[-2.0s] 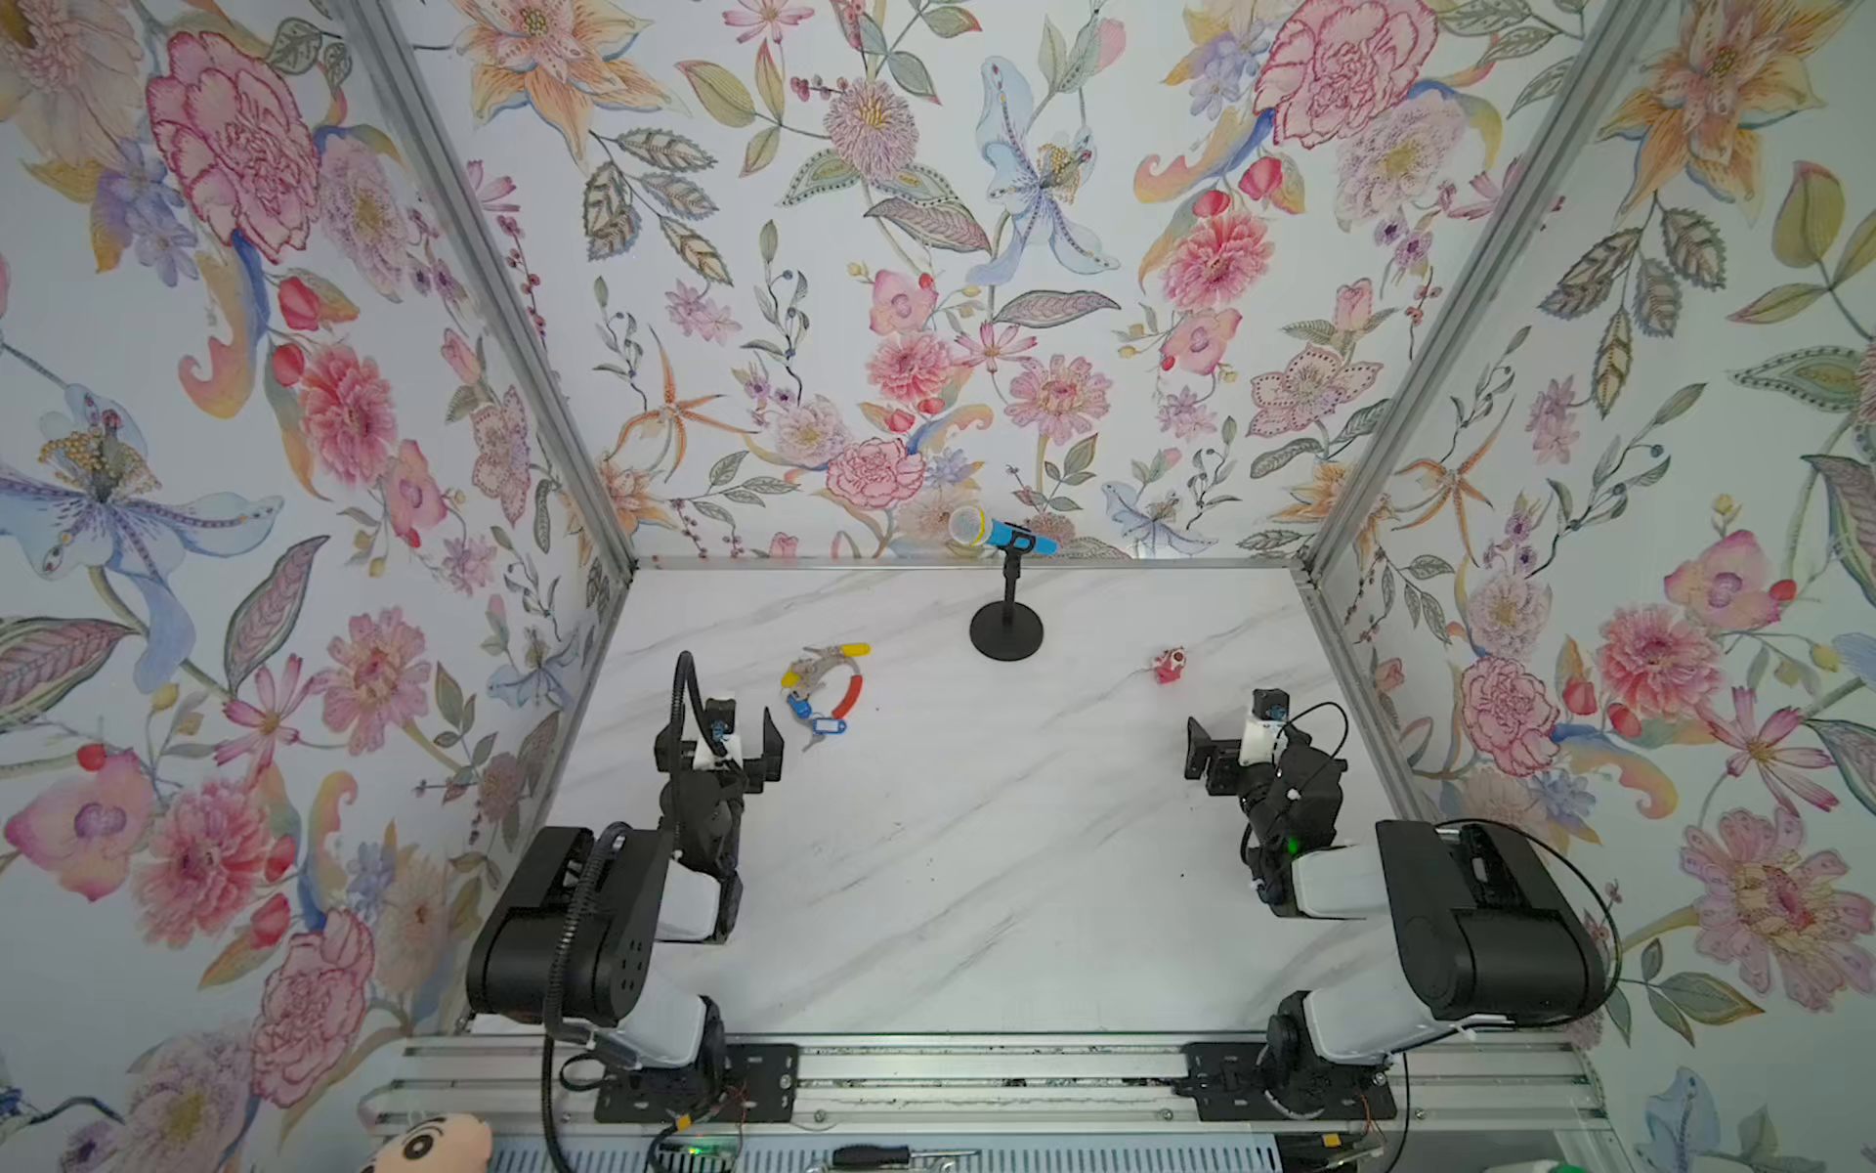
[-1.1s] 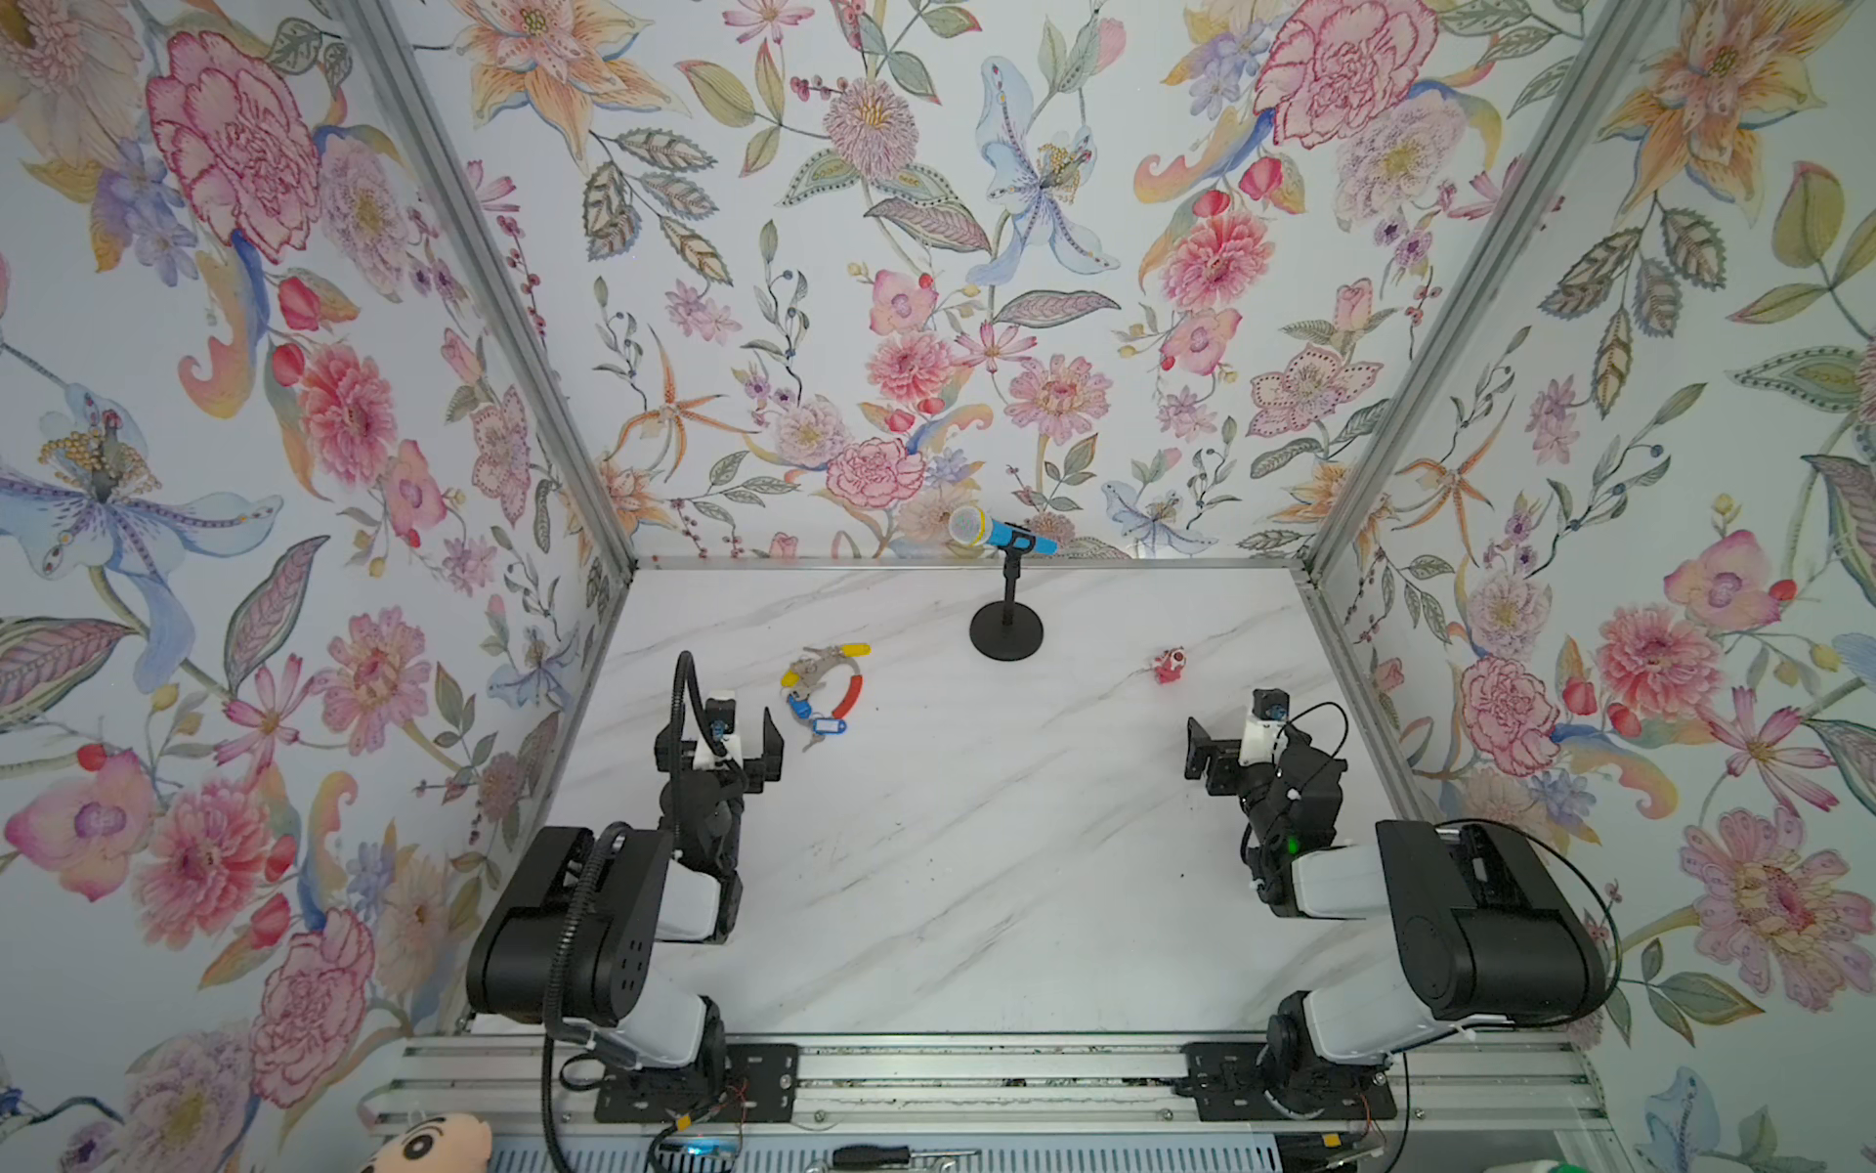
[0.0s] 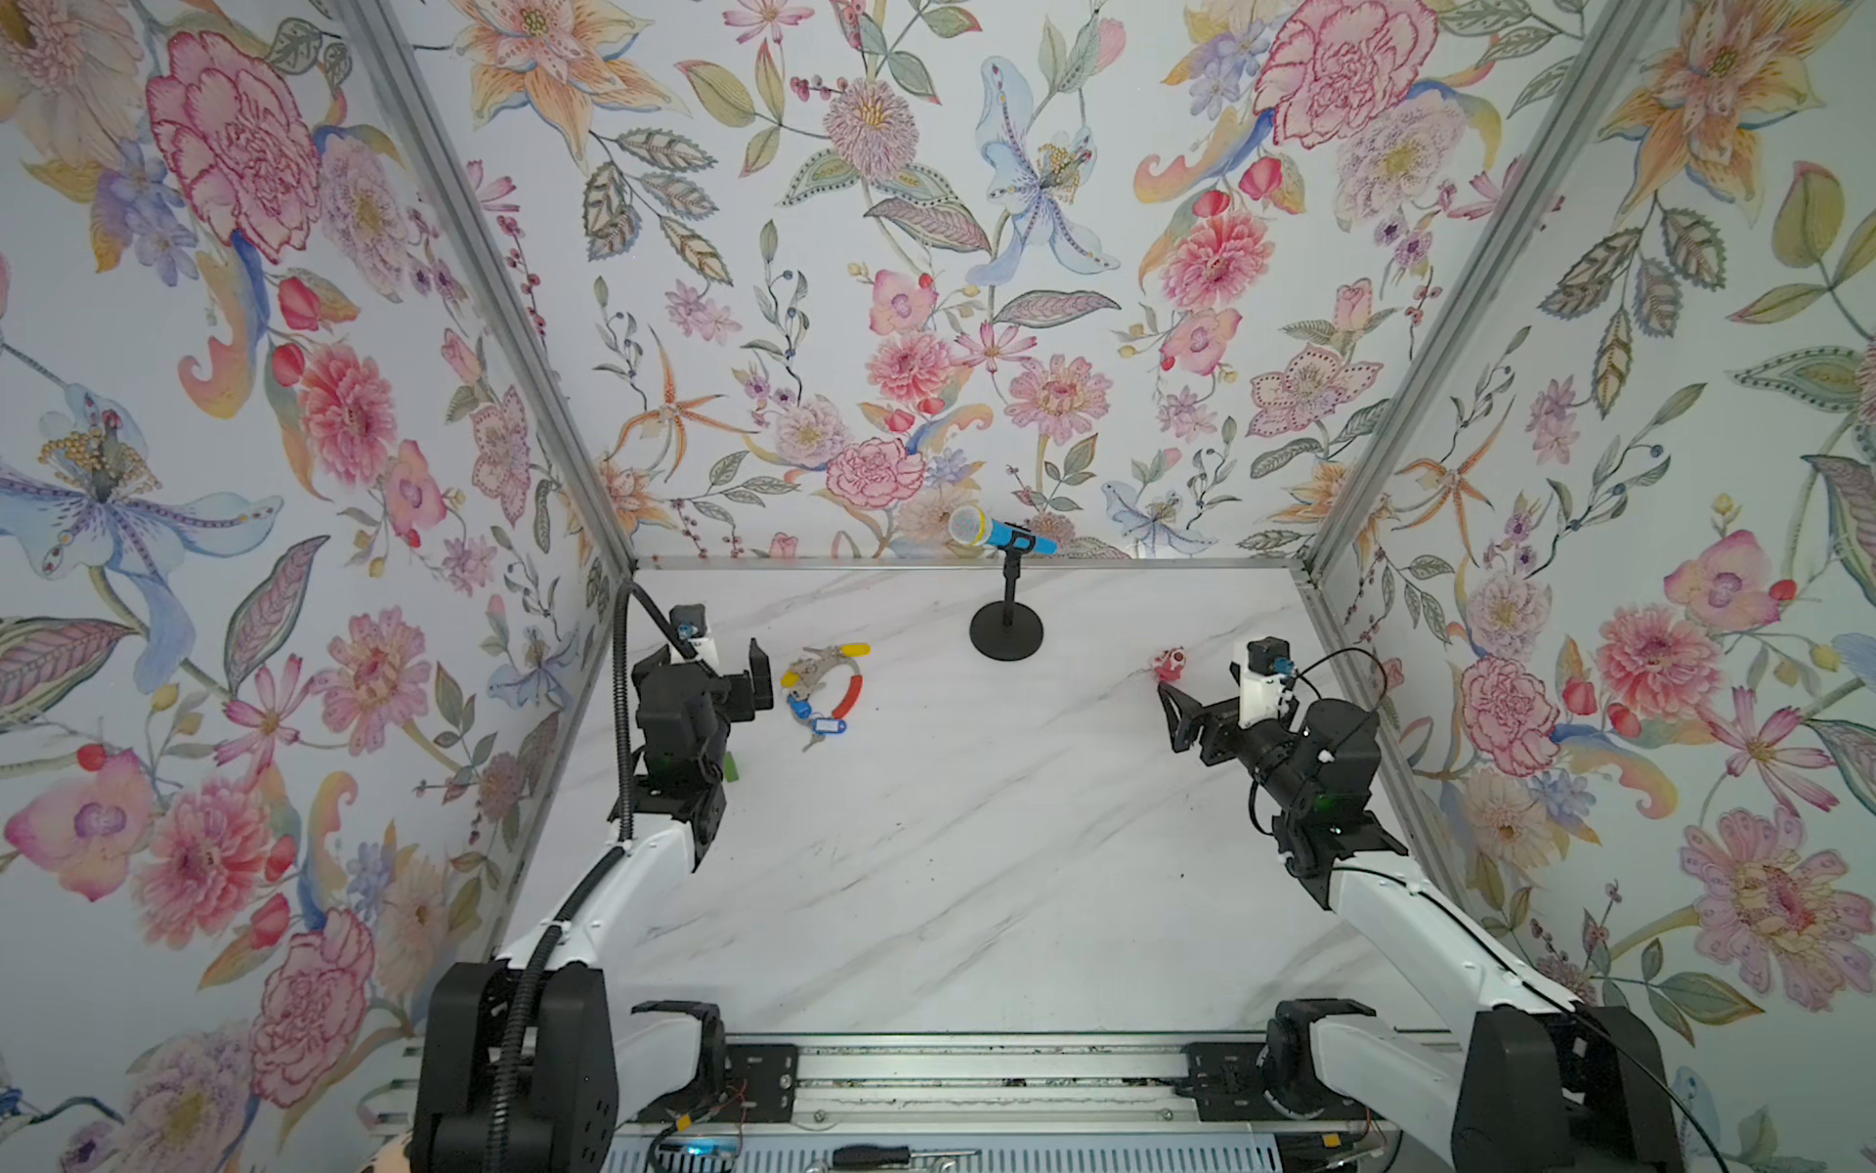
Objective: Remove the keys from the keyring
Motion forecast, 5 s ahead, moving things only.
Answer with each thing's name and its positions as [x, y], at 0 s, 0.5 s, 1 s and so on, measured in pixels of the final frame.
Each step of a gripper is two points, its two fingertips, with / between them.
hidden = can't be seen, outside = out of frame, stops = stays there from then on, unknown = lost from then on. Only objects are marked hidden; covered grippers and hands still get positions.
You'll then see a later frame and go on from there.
large metal keyring with red grip and keys: [824, 689] [824, 689] [824, 689] [824, 689] [831, 691] [857, 708] [897, 752] [910, 771] [921, 786] stops
robot's left gripper: [673, 650]/[752, 643] [740, 644]/[803, 652] [776, 643]/[816, 648] [778, 665]/[810, 668] [796, 667]/[827, 675] [821, 686]/[848, 696] [874, 735]/[902, 747] [891, 766]/[919, 776] [894, 767]/[923, 777] [884, 770]/[916, 781] [870, 777]/[903, 786]
robot's right gripper: [1161, 686]/[1229, 667] [1065, 736]/[1111, 715] [1000, 756]/[1038, 741] [965, 725]/[1002, 718] [963, 719]/[1002, 715] [966, 721]/[1006, 719] [976, 735]/[1016, 748] [960, 767]/[997, 784] [936, 791]/[962, 805] [933, 788]/[961, 803] [949, 791]/[980, 806]

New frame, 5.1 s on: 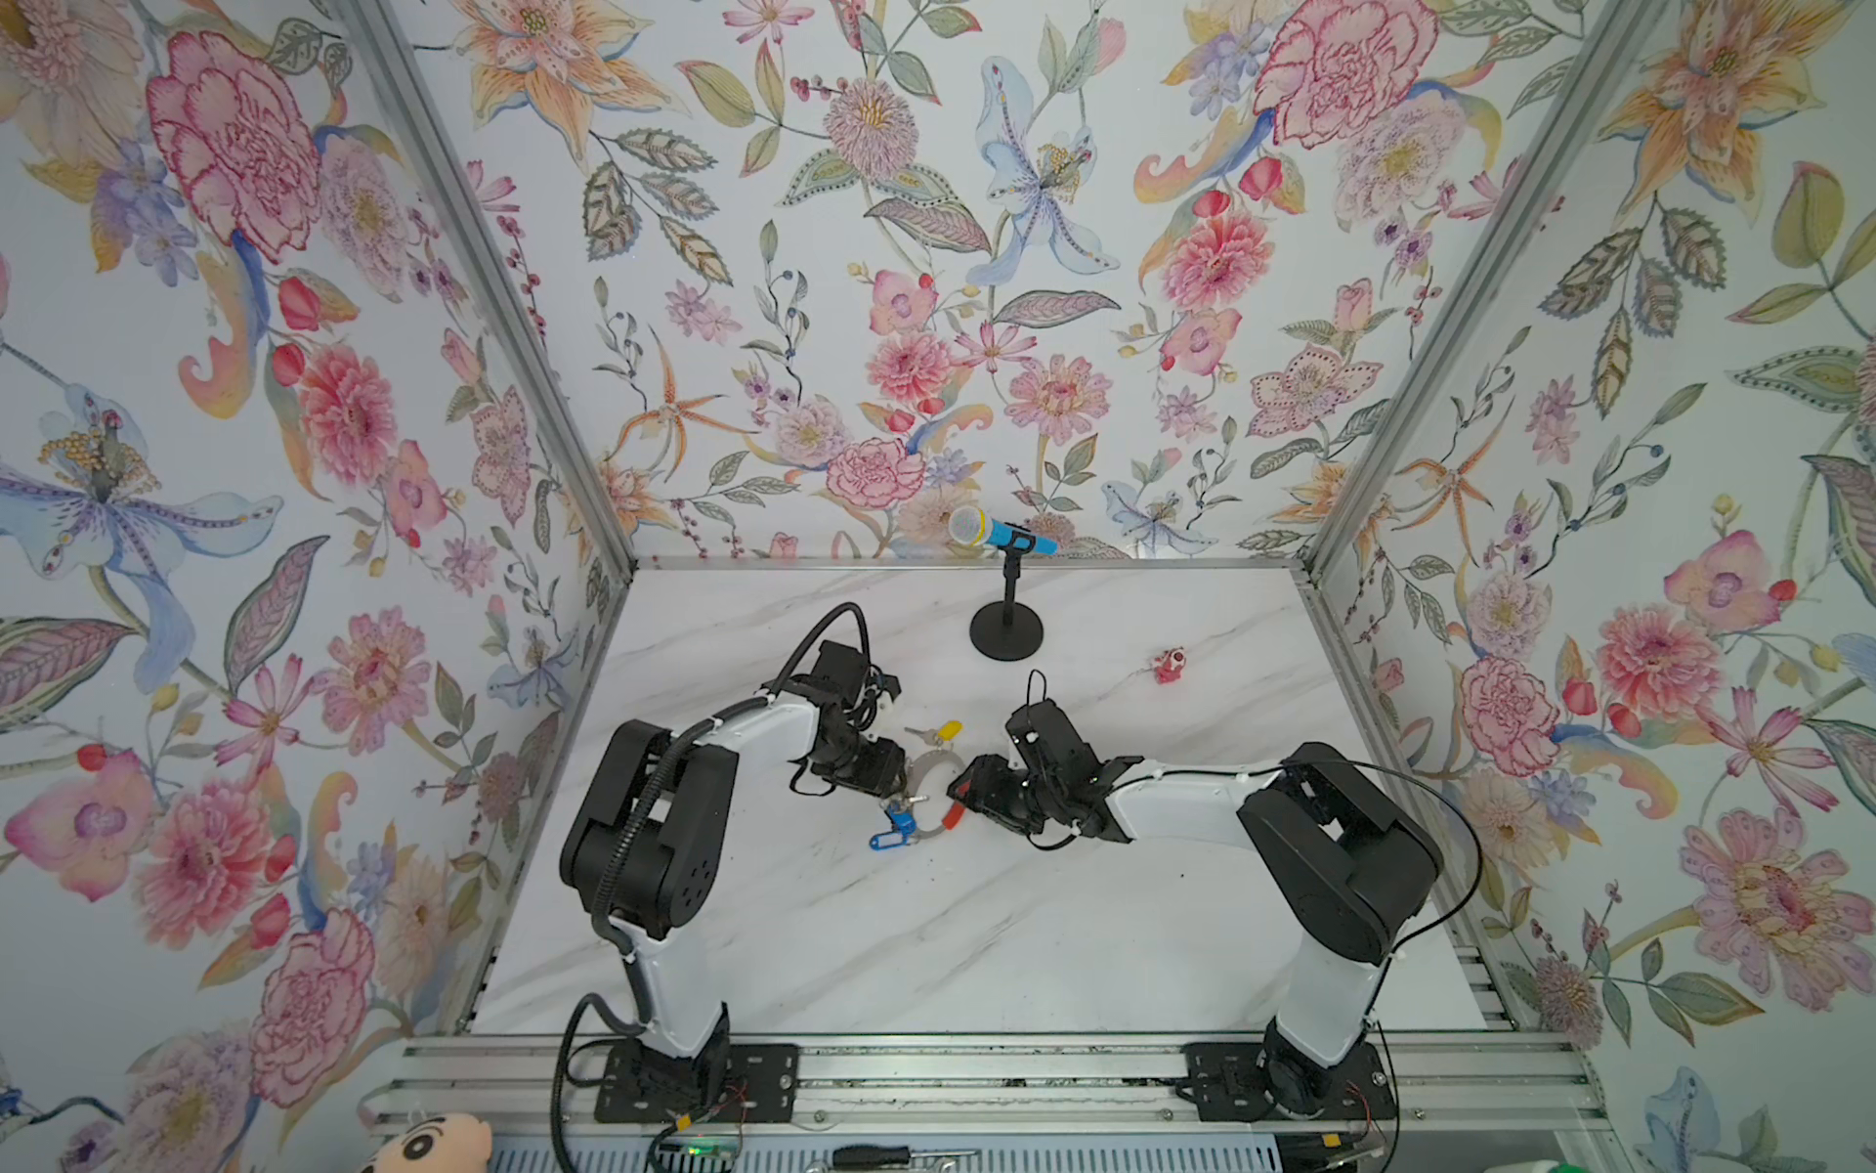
robot's left gripper: [873, 779]/[905, 786] [905, 786]/[930, 792] [915, 794]/[939, 799] [889, 786]/[918, 789] [887, 821]/[918, 823] [907, 822]/[935, 820] [917, 803]/[942, 799] [893, 811]/[923, 808] [901, 799]/[932, 797] [900, 810]/[932, 807] [888, 818]/[923, 817]

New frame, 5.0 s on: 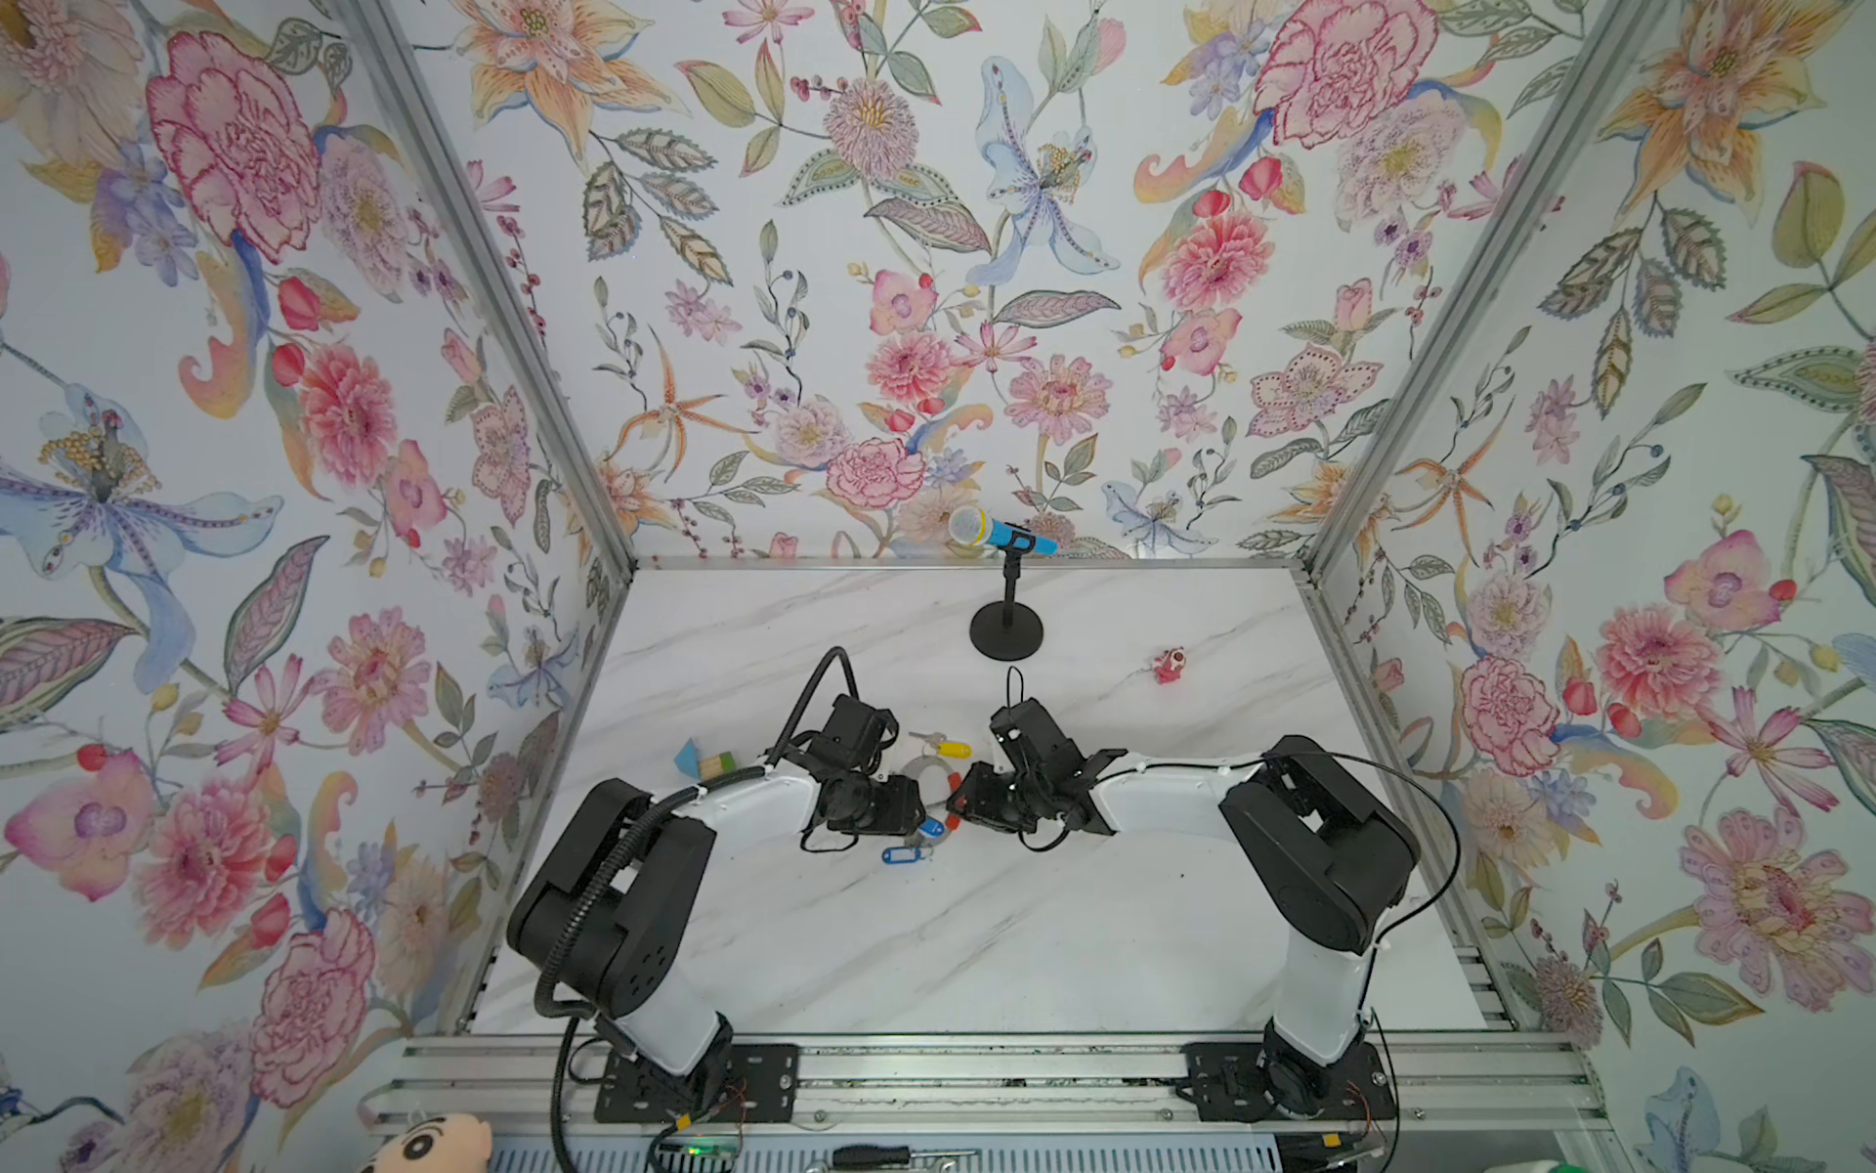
large metal keyring with red grip and keys: [926, 798] [926, 798] [925, 795] [923, 792] [923, 791] [923, 789] [929, 766] [932, 748] [941, 724] [961, 697] [981, 670]
robot's left gripper: [888, 818]/[923, 817] [897, 817]/[931, 815] [919, 810]/[947, 804] [903, 813]/[933, 807] [887, 821]/[923, 814] [901, 818]/[928, 805] [926, 784]/[937, 776] [924, 788]/[925, 787] [942, 708]/[943, 708] [977, 661]/[977, 661] [984, 650]/[985, 649]
robot's right gripper: [947, 806]/[963, 811] [946, 806]/[962, 811] [943, 809]/[956, 814] [943, 813]/[954, 817] [940, 815]/[953, 820] [938, 820]/[951, 823] [938, 821]/[950, 825] [944, 812]/[970, 819] [990, 733]/[1015, 739] [998, 703]/[1007, 704] [1001, 686]/[1001, 685]

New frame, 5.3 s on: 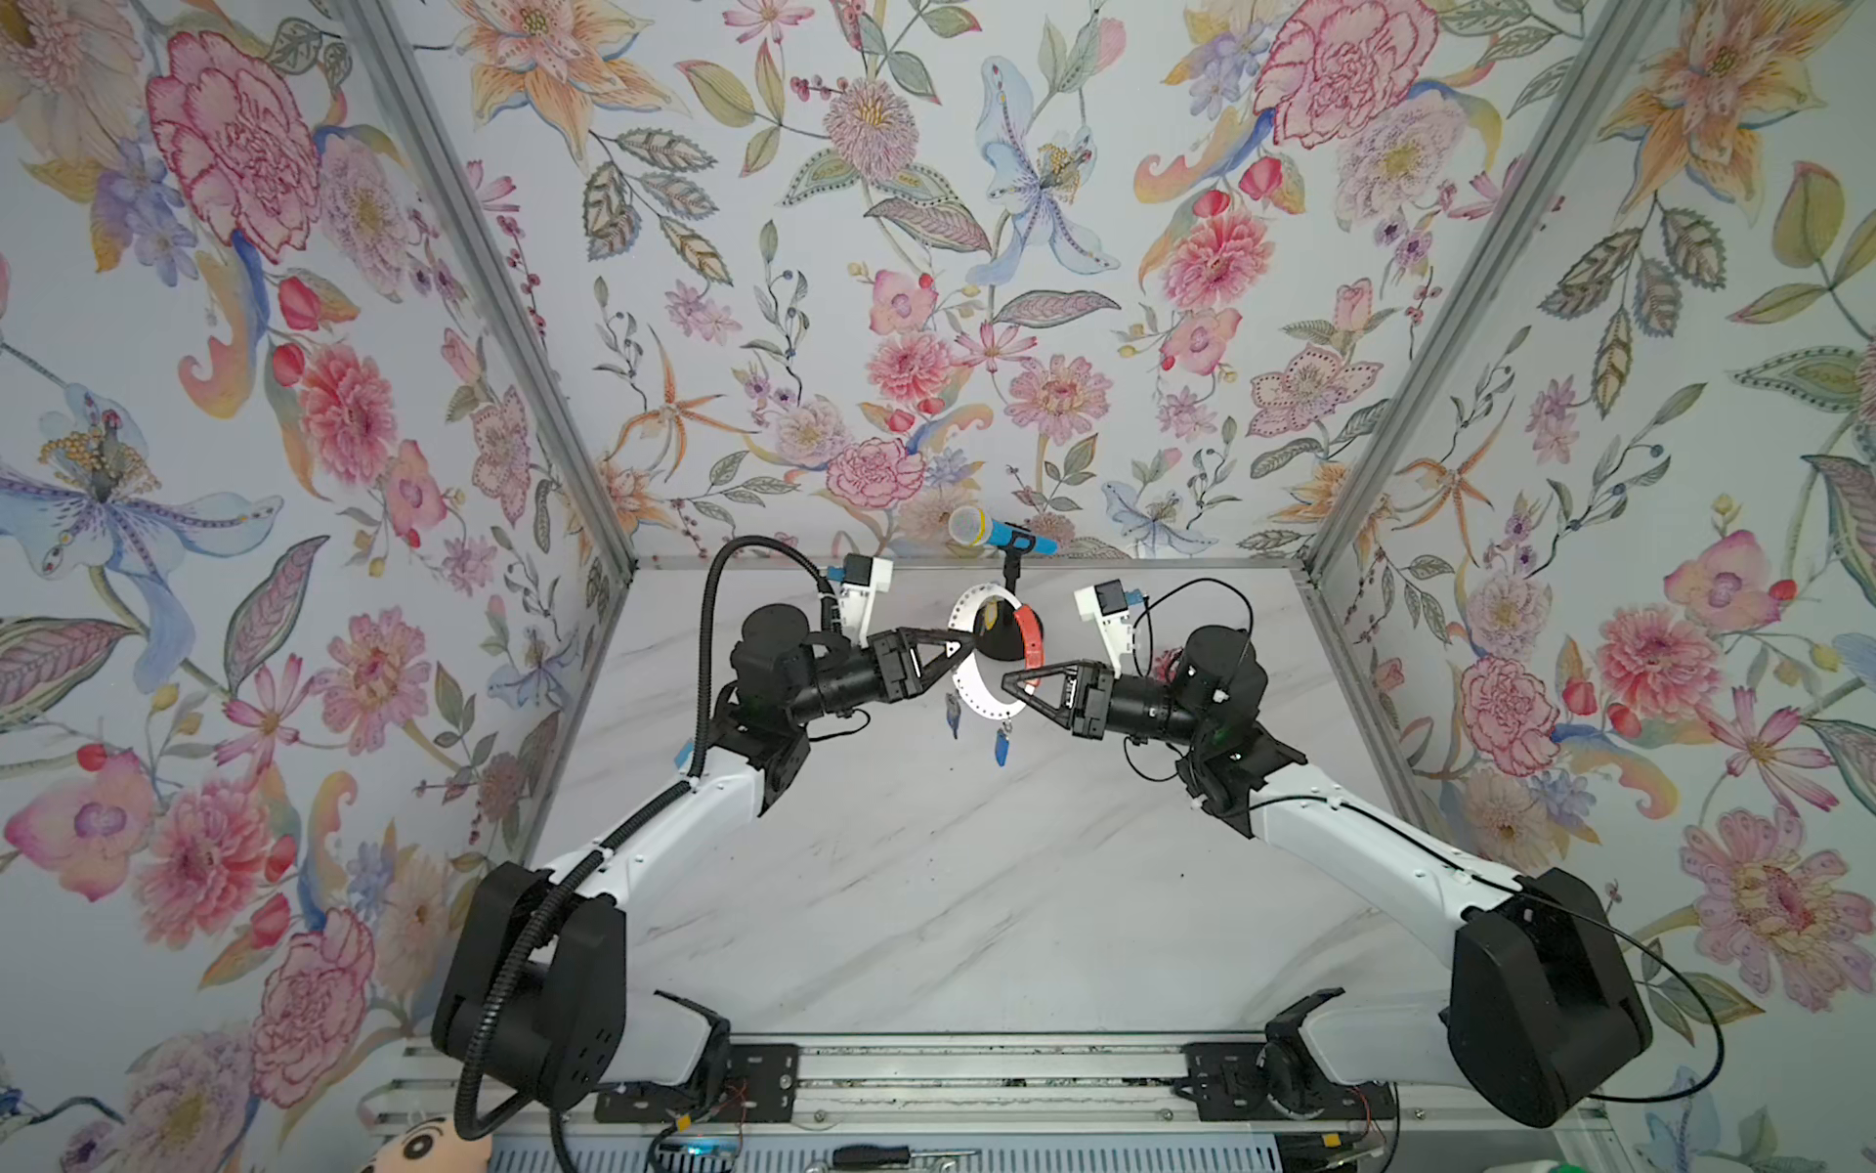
large metal keyring with red grip and keys: [994, 654] [1004, 623] [1008, 606] [1007, 598] [1006, 591] [1015, 564] [1019, 560] [1020, 562] [1018, 565] [1025, 631] [1067, 696]
robot's left gripper: [957, 643]/[971, 640] [955, 685]/[972, 680] [990, 682]/[1002, 673] [995, 652]/[997, 650] [993, 639]/[994, 639] [1005, 594]/[1005, 594] [1011, 596]/[1011, 595] [1012, 597]/[1012, 596] [1008, 596]/[1009, 596] [998, 627]/[1004, 622] [970, 676]/[986, 669]
robot's right gripper: [1004, 680]/[1004, 680] [1011, 649]/[1012, 649] [1006, 648]/[1006, 648] [1006, 643]/[1007, 643] [1015, 637]/[1019, 639] [1030, 681]/[1046, 660] [1007, 680]/[1030, 652] [1008, 654]/[1018, 644] [1022, 648]/[1023, 647] [1045, 647]/[1047, 645] [1051, 643]/[1052, 642]

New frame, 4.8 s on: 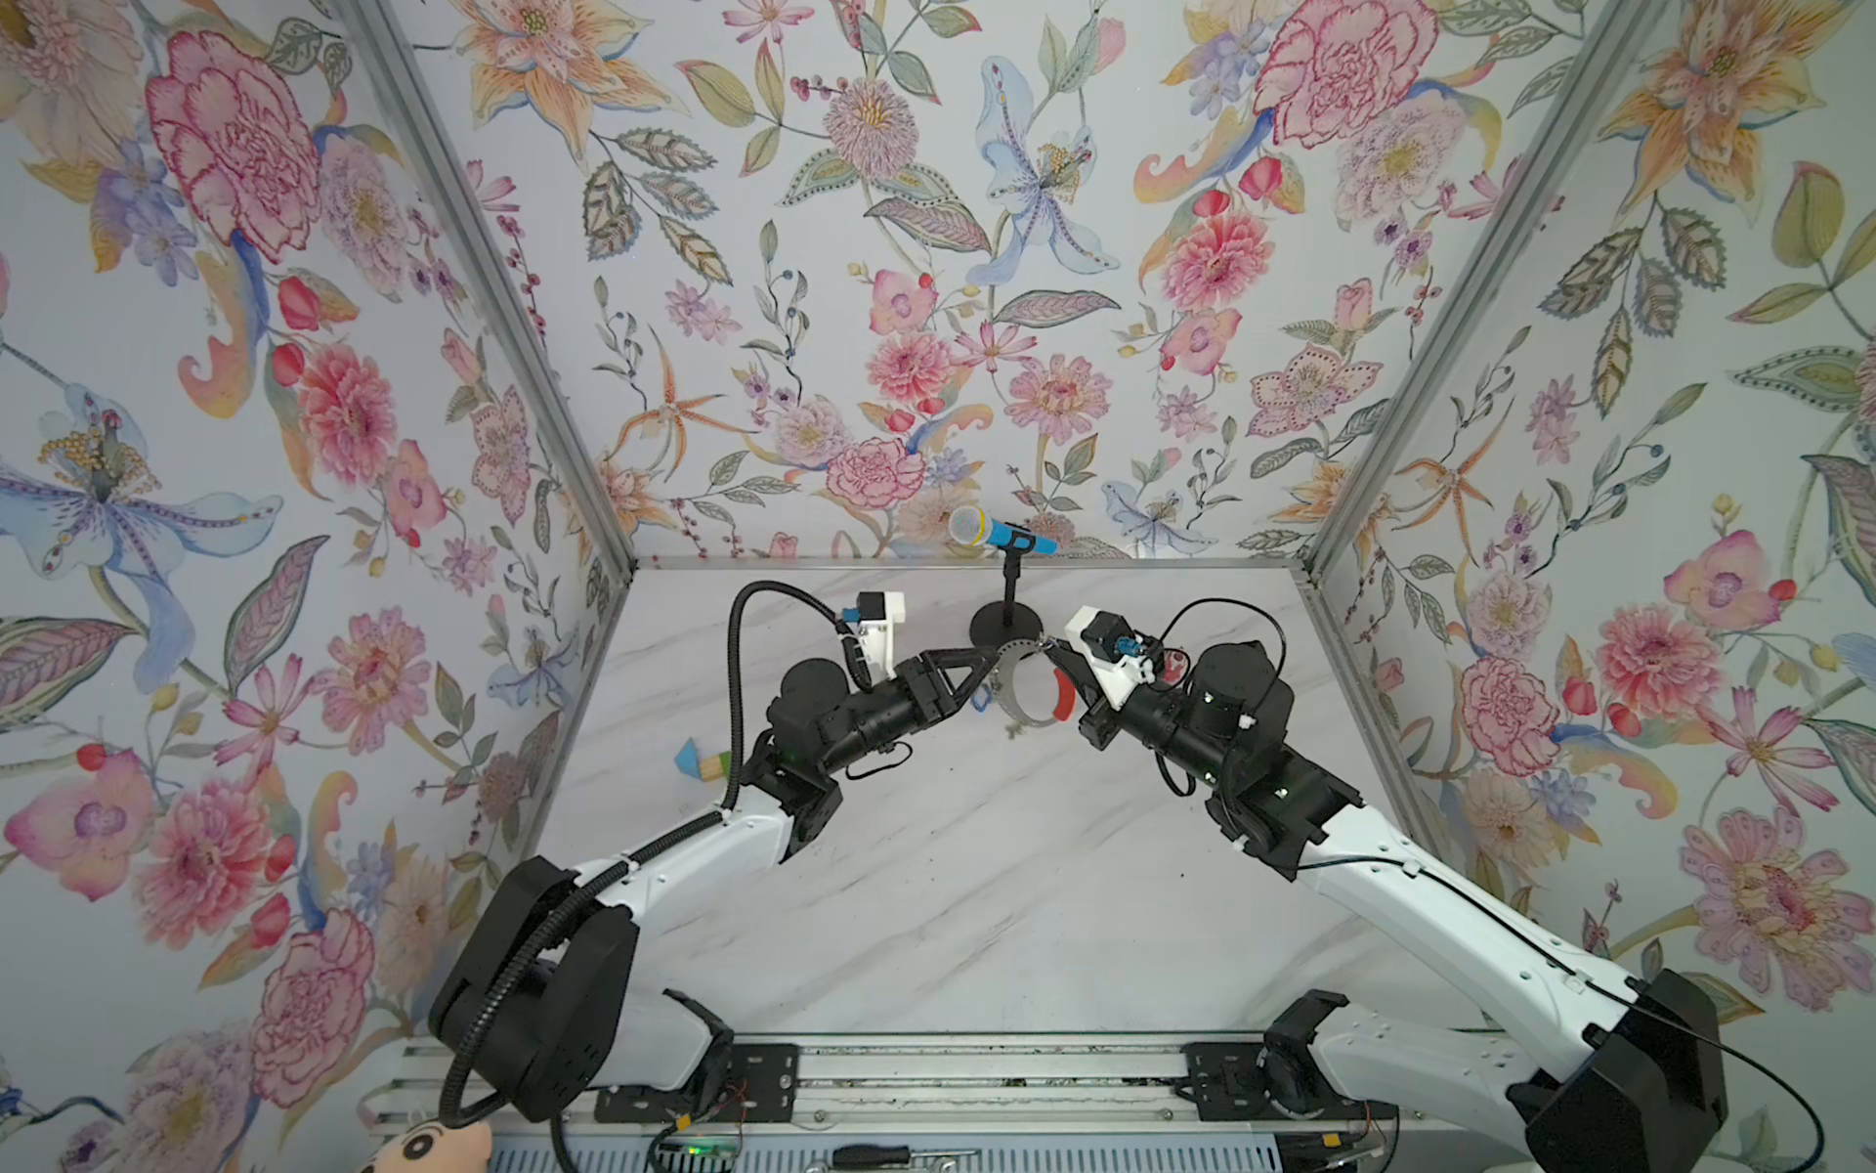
large metal keyring with red grip and keys: [1032, 689] [1034, 692] [1023, 697] [1043, 708] [1043, 714] [1028, 719] [1019, 710] [1008, 701] [990, 717] stops
robot's left gripper: [982, 661]/[993, 651] [954, 633]/[982, 636] [976, 627]/[999, 647] [998, 652]/[1009, 676] [1011, 661]/[1018, 679] [1021, 671]/[1025, 681] [1021, 676]/[1021, 676] [1017, 677]/[1017, 677] [1022, 664]/[1022, 664] [991, 664]/[1001, 688] [983, 706]/[997, 732]
robot's right gripper: [1047, 645]/[1048, 644] [1053, 647]/[1055, 646] [1049, 655]/[1050, 654] [1037, 661]/[1038, 659] [1031, 662]/[1032, 660] [1025, 663]/[1026, 662] [1028, 667]/[1029, 665] [1035, 658]/[1036, 656] [1011, 684]/[1011, 682] stops

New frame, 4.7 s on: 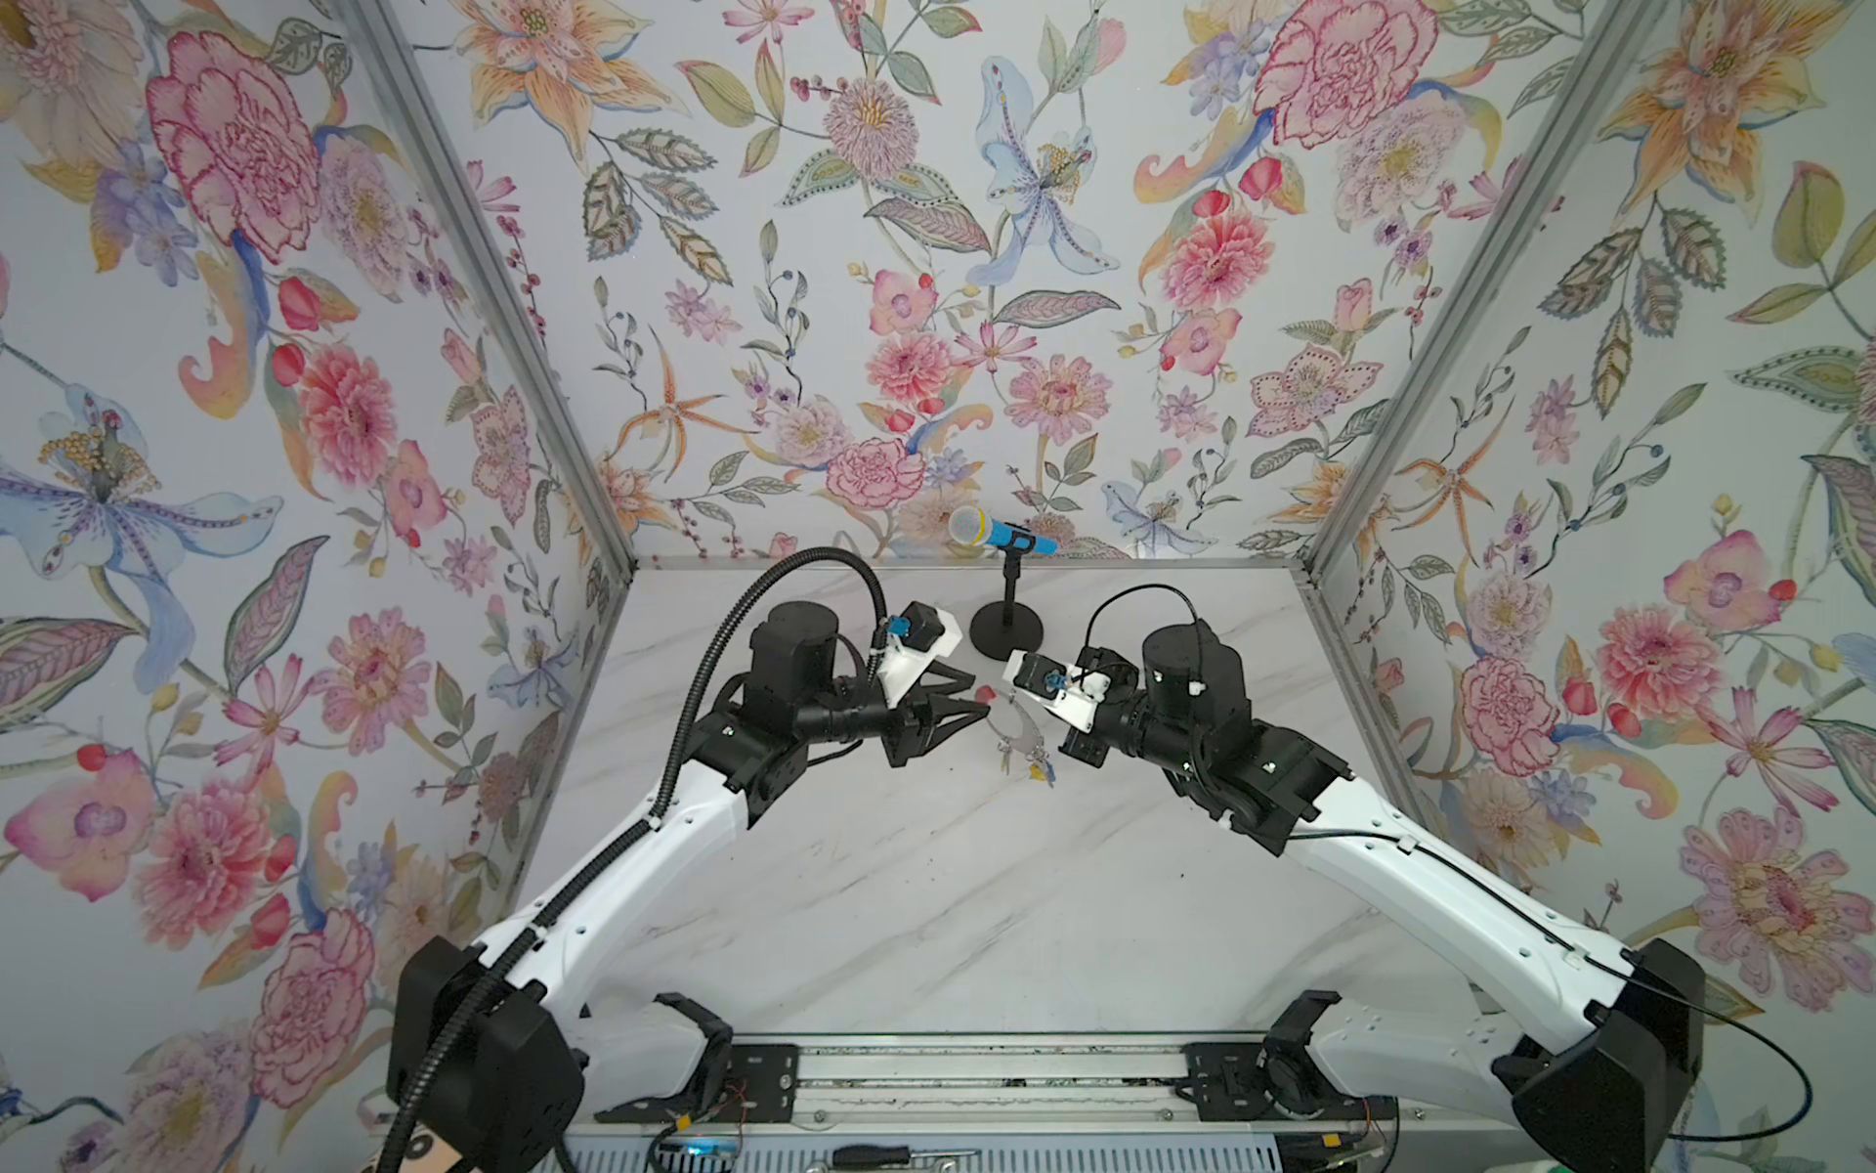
robot's left gripper: [976, 683]/[989, 709] [994, 696]/[1007, 719] [1011, 692]/[1015, 700] [1012, 693]/[1013, 693] [1006, 675]/[1006, 675] [1000, 681]/[1011, 705] [1012, 690]/[1020, 711] [1017, 703]/[1017, 703] [1012, 697]/[1012, 697] [1017, 707]/[1017, 708] [1016, 714]/[1016, 714]

